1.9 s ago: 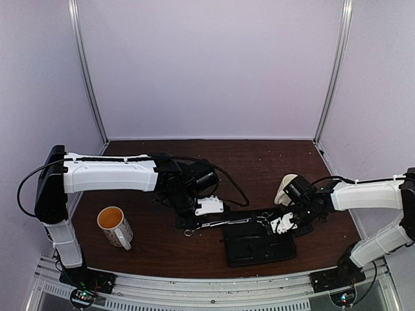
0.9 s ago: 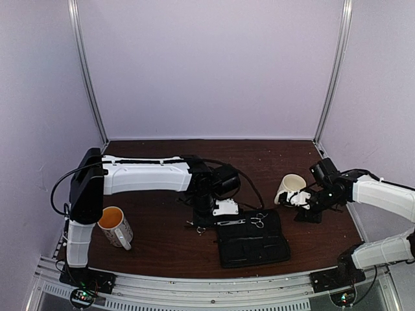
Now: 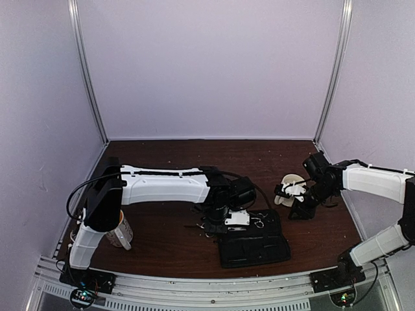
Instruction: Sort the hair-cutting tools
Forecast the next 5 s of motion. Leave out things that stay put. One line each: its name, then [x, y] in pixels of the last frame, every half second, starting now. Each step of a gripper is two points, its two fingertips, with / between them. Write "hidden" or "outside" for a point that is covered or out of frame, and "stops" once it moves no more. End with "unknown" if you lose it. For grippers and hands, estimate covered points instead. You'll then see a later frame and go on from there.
silver thinning scissors: [226, 227] [228, 227] [232, 227] [237, 226] [239, 227] stops
robot's left gripper: [216, 227]/[216, 228] [220, 226]/[220, 226] [224, 228]/[224, 228] [235, 225]/[235, 226] [232, 216]/[231, 225] [206, 211]/[214, 218] [220, 219]/[226, 223] [227, 222]/[233, 226] [223, 224]/[229, 229] [225, 226]/[232, 231] [232, 223]/[238, 229]
robot's right gripper: [289, 218]/[292, 210] [288, 220]/[290, 213] [285, 223]/[287, 217] [284, 224]/[286, 217] [284, 224]/[286, 217] [284, 225]/[287, 218] [282, 226]/[285, 218] [281, 226]/[284, 218] [281, 226]/[284, 218] [289, 218]/[292, 210] [288, 228]/[290, 221]

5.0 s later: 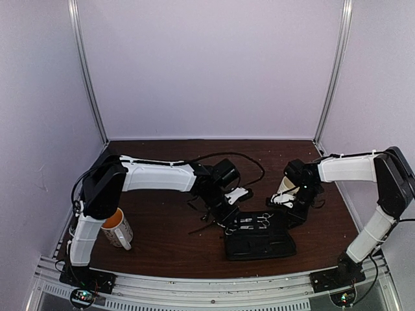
silver thinning scissors: [241, 227] [241, 227] [241, 227] [241, 227] [244, 228] [247, 228] stops
robot's left gripper: [233, 223]/[239, 228] [226, 219]/[232, 225] [214, 218]/[218, 225] [222, 222]/[224, 227] [229, 225]/[230, 228] [237, 224]/[238, 227] [232, 222]/[234, 227] [230, 223]/[232, 229] [238, 229]/[240, 233] [233, 222]/[235, 230] [227, 229]/[230, 237]

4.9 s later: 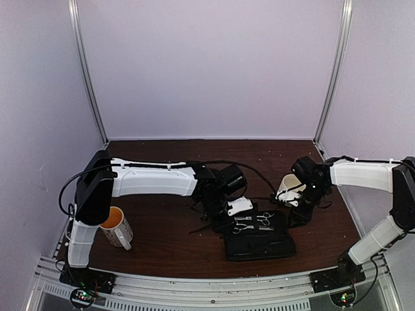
silver thinning scissors: [250, 227] [252, 227] [255, 227] stops
robot's left gripper: [228, 226]/[230, 234] [231, 231]/[233, 238] [236, 231]/[237, 233] [238, 231]/[239, 233] [242, 231]/[242, 233] [238, 227]/[241, 235] [243, 227]/[246, 235] [244, 227]/[247, 233] [235, 225]/[238, 231] [236, 234]/[237, 236] [242, 232]/[243, 234]
robot's right gripper: [289, 226]/[292, 216] [292, 236]/[293, 225] [289, 236]/[290, 225] [289, 236]/[290, 225] [288, 236]/[290, 225] [288, 235]/[289, 225] [288, 236]/[290, 225] [289, 236]/[291, 225] [289, 236]/[290, 225] [294, 229]/[296, 217] [294, 226]/[297, 215]

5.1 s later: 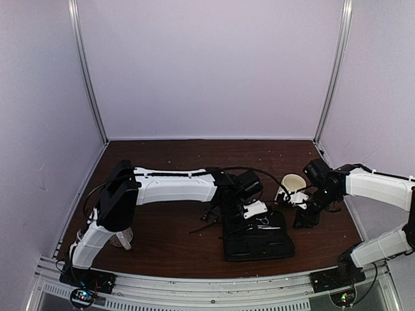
black hair clip: [210, 211] [210, 211] [210, 211] [210, 211] [210, 211] [210, 211] [210, 211] [210, 211] [210, 211] [209, 206] [211, 219]
robot's left gripper: [243, 231]/[243, 233] [236, 227]/[239, 232] [235, 228]/[239, 235] [242, 229]/[243, 231] [233, 227]/[237, 233] [210, 200]/[216, 207] [195, 211]/[199, 217] [200, 213]/[204, 219] [201, 218]/[202, 221] [199, 217]/[199, 217] [208, 223]/[208, 224]
robot's right gripper: [294, 227]/[297, 215] [295, 227]/[298, 216] [295, 228]/[298, 217] [297, 219]/[302, 210] [298, 217]/[303, 209] [300, 183]/[307, 174] [292, 211]/[294, 201] [290, 227]/[290, 216] [289, 237]/[288, 225] [292, 256]/[286, 242] [290, 258]/[286, 252]

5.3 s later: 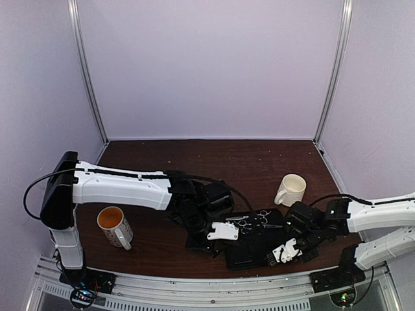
black zip tool case: [257, 238] [252, 237] [252, 236] [249, 233] stops
silver thinning scissors: [259, 226] [254, 223] [252, 222] [248, 220] stops
silver cutting scissors: [250, 217] [245, 215] [243, 214] [239, 213] stops
black hair clip: [219, 250] [228, 260] [231, 254] [237, 246] [242, 242] [245, 239] stops
robot's left gripper: [211, 252]/[210, 252] [212, 260]/[211, 261] [218, 254]/[217, 254] [226, 247]/[226, 248] [231, 243]/[230, 243] [237, 243]/[237, 244] [237, 241]/[237, 243] [231, 233]/[230, 241] [200, 205]/[203, 214] [188, 225]/[191, 233] [191, 230]/[193, 236]
robot's right gripper: [290, 257]/[287, 252] [289, 250]/[287, 245] [289, 249]/[286, 243] [286, 245]/[284, 239] [285, 243]/[283, 237] [284, 243]/[283, 237] [284, 243]/[283, 236] [286, 241]/[284, 231] [289, 243]/[287, 230] [286, 237]/[285, 223] [286, 236]/[286, 222]

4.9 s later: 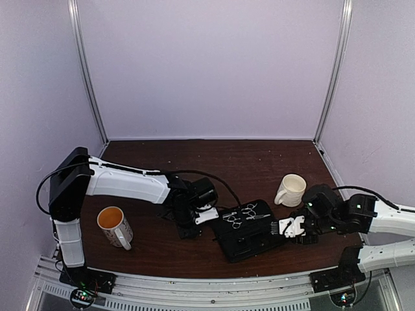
black hair clip: [248, 237] [248, 237] [248, 237] [248, 237] [248, 237] [248, 237] [248, 237] [248, 237] [246, 239] [238, 239] [238, 236]
black hair clip: [196, 229] [196, 229] [196, 228] [196, 228] [211, 218] [249, 199] [275, 211] [283, 222] [281, 232] [265, 240] [267, 238]
robot's left gripper: [191, 229]/[193, 237] [191, 230]/[193, 235] [188, 230]/[191, 236] [187, 231]/[188, 234] [189, 223]/[189, 224] [240, 208]/[240, 209] [273, 217]/[273, 218] [282, 230]/[282, 230] [275, 239]/[276, 239] [254, 244]/[258, 249] [239, 221]/[244, 229]
robot's right gripper: [286, 237]/[286, 223] [287, 235]/[286, 221] [286, 234]/[286, 219] [286, 233]/[285, 218] [288, 222]/[289, 207] [297, 220]/[300, 206] [308, 211]/[311, 199] [309, 216]/[312, 204] [311, 217]/[313, 205] [311, 232]/[310, 218] [303, 236]/[302, 223]

